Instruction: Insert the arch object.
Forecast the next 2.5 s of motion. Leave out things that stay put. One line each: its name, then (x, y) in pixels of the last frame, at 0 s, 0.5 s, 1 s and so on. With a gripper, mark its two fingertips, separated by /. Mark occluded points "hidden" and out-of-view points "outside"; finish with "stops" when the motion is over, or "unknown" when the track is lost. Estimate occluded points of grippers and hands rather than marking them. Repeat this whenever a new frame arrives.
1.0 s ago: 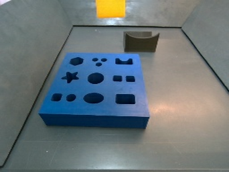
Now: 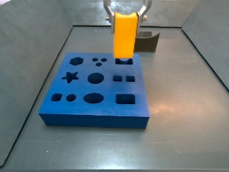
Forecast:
yellow arch block: (125, 36) (125, 39) (126, 43) (126, 47) (122, 52) (119, 57)
blue board with shaped holes: (97, 90) (97, 90) (97, 90) (96, 90) (92, 90) (87, 89)
robot gripper: (113, 33)/(137, 33) (114, 36)/(137, 37) (115, 39)/(137, 41) (115, 45)/(137, 46) (112, 51)/(133, 53) (109, 57)/(129, 59)

